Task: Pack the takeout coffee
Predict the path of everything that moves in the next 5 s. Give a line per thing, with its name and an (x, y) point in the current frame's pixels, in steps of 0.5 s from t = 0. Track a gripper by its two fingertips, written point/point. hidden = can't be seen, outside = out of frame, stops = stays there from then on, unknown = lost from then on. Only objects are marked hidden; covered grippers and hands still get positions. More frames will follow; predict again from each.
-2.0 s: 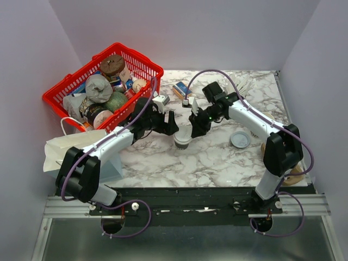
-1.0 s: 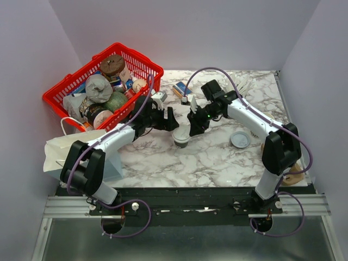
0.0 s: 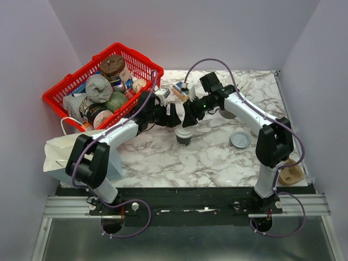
robot's left gripper: (168, 119)/(181, 122) (170, 119)/(182, 122) (173, 122)/(183, 125) (174, 121)/(184, 123) (171, 121)/(181, 124) (171, 130)/(180, 134) (173, 132)/(182, 135) (174, 131)/(182, 134) (176, 128)/(184, 131) (176, 128)/(184, 130) (172, 130)/(180, 137)
robot's right gripper: (183, 126)/(186, 121) (184, 125)/(187, 120) (186, 122)/(189, 116) (187, 126)/(190, 119) (187, 127)/(190, 121) (188, 125)/(191, 120) (188, 126)/(192, 122) (187, 127)/(191, 123) (188, 130)/(192, 127) stops

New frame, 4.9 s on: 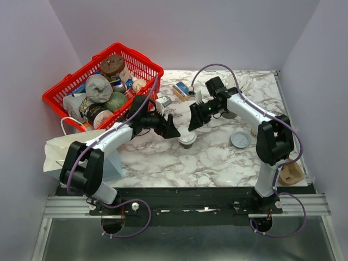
robot's left gripper: (173, 128)/(180, 135) (174, 134)/(181, 142) (174, 133)/(181, 140) (175, 133)/(182, 140) (176, 135)/(183, 141) (175, 136)/(182, 143) (176, 135)/(182, 143) (174, 131)/(182, 139) (176, 129)/(184, 134) (178, 126)/(186, 131) (179, 125)/(187, 129)

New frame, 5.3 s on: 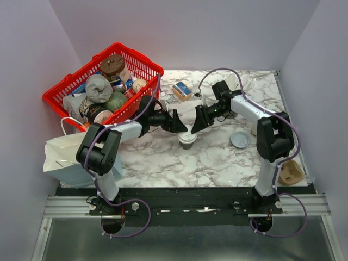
robot's left gripper: (181, 126)/(188, 129) (182, 130)/(188, 132) (183, 130)/(186, 132) (182, 128)/(186, 131) (181, 127)/(186, 129) (181, 113)/(188, 117) (162, 111)/(172, 124) (168, 128)/(172, 144) (175, 126)/(179, 142) (180, 127)/(182, 142) (181, 129)/(183, 143)
robot's right gripper: (191, 133)/(194, 131) (190, 135)/(192, 135) (189, 135)/(190, 134) (188, 132)/(190, 130) (193, 127)/(193, 120) (194, 132)/(193, 118) (192, 138)/(187, 121) (193, 139)/(187, 123) (192, 141)/(187, 125) (190, 141)/(187, 127) (190, 141)/(187, 128)

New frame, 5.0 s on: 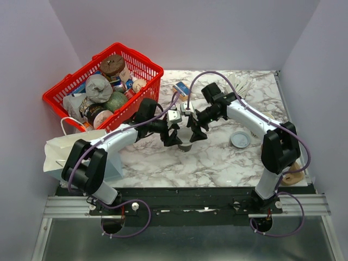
robot's left gripper: (181, 129)/(183, 143) (181, 131)/(184, 144) (181, 132)/(184, 144) (182, 134)/(185, 145) (182, 136)/(184, 147) (181, 136)/(184, 147) (180, 132)/(185, 143) (179, 134)/(183, 145) (175, 129)/(180, 139) (177, 121)/(184, 129) (178, 124)/(186, 130)
robot's right gripper: (190, 141)/(187, 128) (190, 141)/(187, 129) (189, 142)/(188, 131) (189, 144)/(189, 134) (191, 145)/(191, 137) (192, 143)/(192, 136) (191, 136)/(194, 133) (192, 138)/(195, 137) (191, 138)/(194, 137) (191, 133)/(195, 131) (194, 132)/(198, 130)

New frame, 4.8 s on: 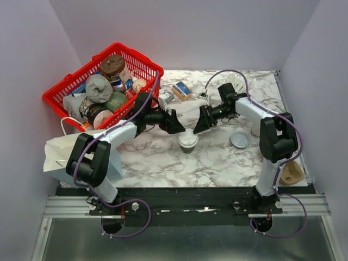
dark coffee cup with white lid: (188, 141) (188, 141) (188, 141) (187, 140) (186, 140) (186, 139) (184, 138) stops
robot's left gripper: (177, 123)/(185, 129) (178, 126)/(186, 131) (178, 126)/(186, 131) (179, 127)/(186, 130) (182, 126)/(187, 128) (183, 126)/(187, 127) (182, 123)/(187, 126) (178, 120)/(185, 125) (180, 127)/(186, 135) (182, 128)/(188, 136) (182, 126)/(189, 136)
robot's right gripper: (193, 132)/(198, 130) (194, 132)/(198, 131) (193, 133)/(196, 132) (192, 135)/(195, 135) (192, 135)/(193, 135) (191, 135)/(192, 133) (189, 134)/(190, 132) (187, 133)/(187, 131) stops

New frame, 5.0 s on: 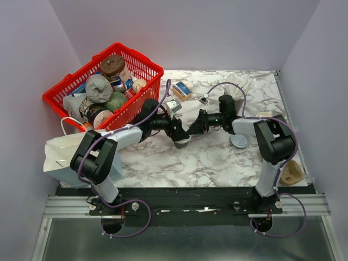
dark coffee cup with white lid: (182, 137) (182, 137) (181, 136) (179, 135) (177, 133) (172, 131) (163, 125) (152, 120) stops
robot's left gripper: (182, 126)/(189, 136) (183, 124)/(189, 136) (181, 122)/(187, 134) (170, 110)/(179, 123) (152, 94)/(165, 106) (141, 89)/(156, 100) (139, 94)/(154, 104) (136, 96)/(151, 105) (137, 100)/(151, 109) (149, 92)/(162, 102) (165, 91)/(176, 103)
robot's right gripper: (186, 133)/(187, 131) (186, 133)/(188, 130) (187, 123)/(190, 119) (193, 127)/(196, 115) (186, 147)/(190, 135) (175, 139)/(180, 129) (167, 138)/(171, 129) (156, 133)/(161, 125) (179, 137)/(187, 127) (260, 126)/(274, 122) (283, 152)/(297, 148)

